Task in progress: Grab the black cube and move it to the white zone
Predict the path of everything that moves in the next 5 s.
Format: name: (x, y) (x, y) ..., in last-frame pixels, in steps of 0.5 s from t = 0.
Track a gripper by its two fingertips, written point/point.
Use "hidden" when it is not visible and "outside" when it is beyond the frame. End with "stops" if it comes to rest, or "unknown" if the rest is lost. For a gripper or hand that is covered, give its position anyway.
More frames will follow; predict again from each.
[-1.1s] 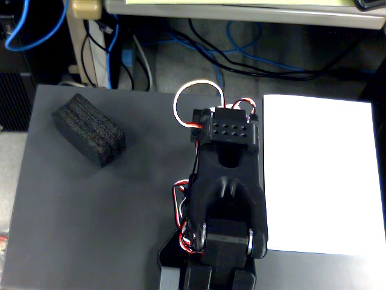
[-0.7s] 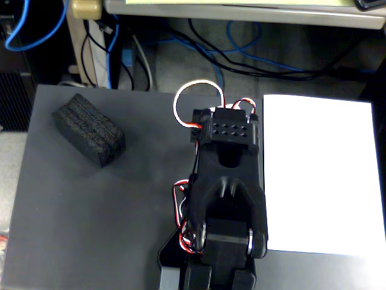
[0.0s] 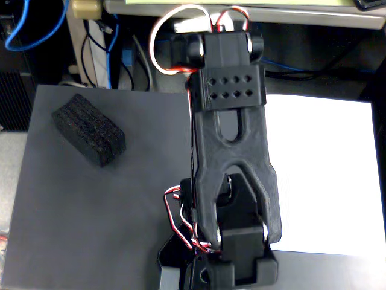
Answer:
black foam block: (89, 130) (89, 130) (89, 130) (89, 130) (89, 130) (93, 125) (133, 121) (223, 123) (313, 124) (347, 146) (336, 145)
robot gripper: (211, 97)/(222, 100) (147, 111)/(161, 109) (83, 124)/(100, 118) (87, 134)/(124, 108) (75, 143)/(116, 111) (81, 147)/(115, 118) (125, 144)/(149, 126) (210, 134)/(230, 132) (295, 125)/(311, 138) (329, 138)/(342, 157) (322, 137)/(335, 156)

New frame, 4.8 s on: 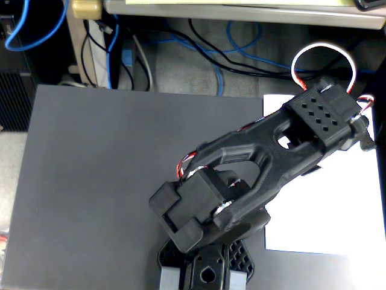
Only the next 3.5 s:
black foam block: (334, 145) (340, 144) (321, 152) (311, 158) stops
robot gripper: (320, 137)/(333, 156) (324, 137)/(338, 156) (304, 139)/(323, 166) (281, 126)/(307, 159) (255, 92)/(287, 125) (212, 52)/(249, 100) (181, 47)/(218, 106) (182, 79)/(214, 134)

